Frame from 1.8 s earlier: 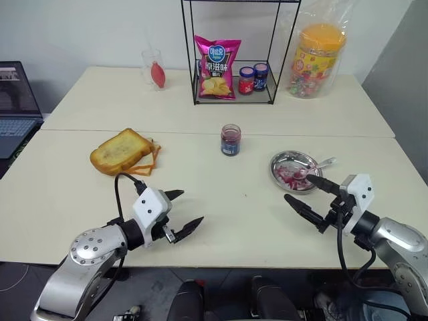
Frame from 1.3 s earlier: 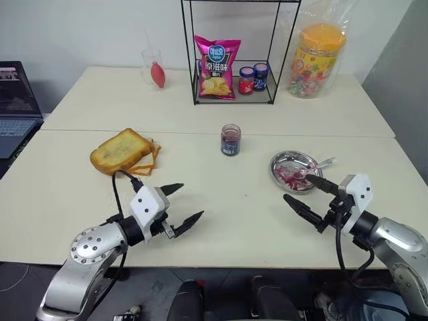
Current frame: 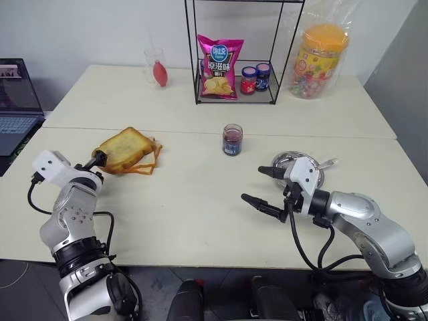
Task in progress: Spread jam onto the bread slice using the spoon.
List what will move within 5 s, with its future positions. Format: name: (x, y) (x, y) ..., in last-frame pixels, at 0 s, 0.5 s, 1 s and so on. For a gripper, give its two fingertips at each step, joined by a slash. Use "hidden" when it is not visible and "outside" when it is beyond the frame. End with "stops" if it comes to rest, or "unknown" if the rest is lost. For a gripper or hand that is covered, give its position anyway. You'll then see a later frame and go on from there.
toasted bread slice: (124, 150) (126, 149) (129, 147) (148, 155) (182, 172) (215, 189) (220, 193) stops
left gripper: (104, 154)/(108, 165) (111, 154)/(115, 160) (116, 154)/(119, 156) (135, 159)/(137, 161) (166, 168)/(166, 172) (197, 177)/(194, 183) (189, 178)/(194, 184) (181, 174)/(197, 185) (225, 169)/(233, 204) (240, 175)/(246, 212) (242, 178)/(248, 215)
right gripper: (241, 196)/(258, 169) (240, 196)/(257, 169) (240, 197)/(256, 169) (245, 200)/(261, 171) (251, 205)/(268, 177) (258, 211)/(275, 183) (260, 207)/(279, 180) (279, 190)/(301, 171) (329, 157)/(349, 155) (325, 153)/(327, 155) (317, 149)/(318, 154)

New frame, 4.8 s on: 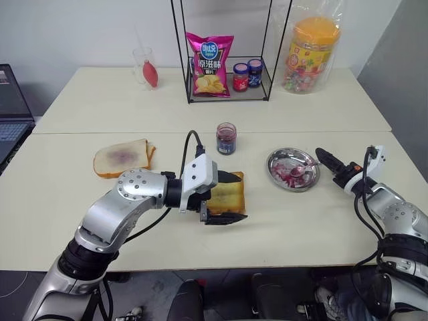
metal spoon: (310, 166) (310, 166) (308, 161) (310, 146) (260, 102) (233, 108) (226, 121) (227, 122) (229, 122) (229, 122) (232, 119)
left gripper: (242, 179)/(248, 216) (241, 177)/(247, 215) (236, 174)/(242, 209) (214, 151)/(228, 180) (176, 141)/(199, 161) (173, 139)/(197, 157) (173, 141)/(197, 159) (171, 141)/(195, 159) (170, 141)/(194, 159) (170, 139)/(195, 157) (175, 138)/(198, 157)
right gripper: (316, 150)/(318, 154) (317, 148)/(318, 153) (322, 143)/(323, 146) (326, 124)/(327, 128) (267, 74)/(269, 78) (232, 85)/(234, 87) (222, 101)/(224, 103) (227, 101)/(230, 104) (233, 101)/(235, 105) (236, 100)/(238, 104) (242, 98)/(243, 102)

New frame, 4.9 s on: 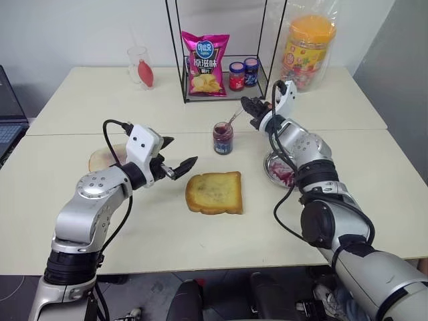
metal spoon: (231, 120) (232, 118) (229, 120) (226, 128) (225, 133) (225, 132) (227, 124) (229, 124) (230, 120) (233, 116) (233, 115)
right gripper: (241, 98)/(243, 102) (242, 97)/(243, 101) (233, 98)/(234, 102) (226, 107)/(228, 111) (223, 115)/(225, 118) (227, 114)/(229, 117) (233, 103)/(235, 106) (236, 104)/(237, 108) (241, 99)/(242, 103) (246, 96)/(247, 100) (246, 95)/(247, 99)

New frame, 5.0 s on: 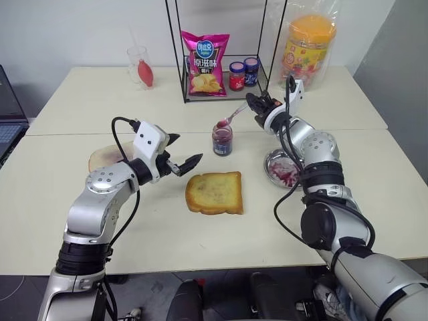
metal spoon: (233, 115) (211, 142) (207, 181) (208, 179) (208, 178) (207, 177) (212, 172) (211, 173) (231, 176) (251, 170) (289, 159)
left gripper: (180, 135)/(203, 154) (163, 173)/(182, 197) (171, 194)/(186, 222) (171, 190)/(186, 218) (171, 187)/(187, 214) (171, 183)/(188, 210) (173, 183)/(189, 212) (175, 186)/(191, 214) (178, 186)/(193, 215) (186, 184)/(200, 215) (222, 177)/(231, 212)
right gripper: (246, 95)/(247, 99) (219, 112)/(220, 116) (203, 159)/(205, 161) (208, 157)/(209, 160) (212, 155)/(214, 159) (215, 155)/(216, 158) (223, 149)/(224, 153) (222, 150)/(223, 154) (242, 156)/(243, 160) (264, 150)/(266, 154) (305, 142)/(307, 146)

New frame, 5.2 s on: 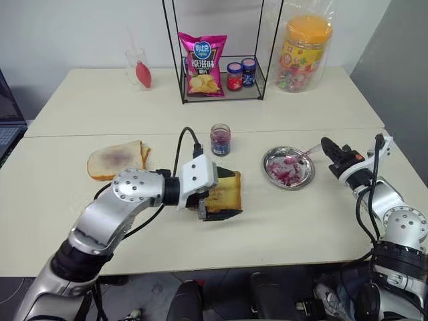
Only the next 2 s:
metal spoon: (304, 154) (306, 160) (308, 165) stops
left gripper: (236, 175)/(243, 211) (246, 168)/(253, 203) (250, 164)/(257, 199) (232, 162)/(241, 195) (155, 174)/(169, 204)
right gripper: (322, 139)/(324, 142) (317, 146)/(320, 150) (315, 149)/(321, 153) (318, 148)/(335, 148) (294, 185)/(306, 166)

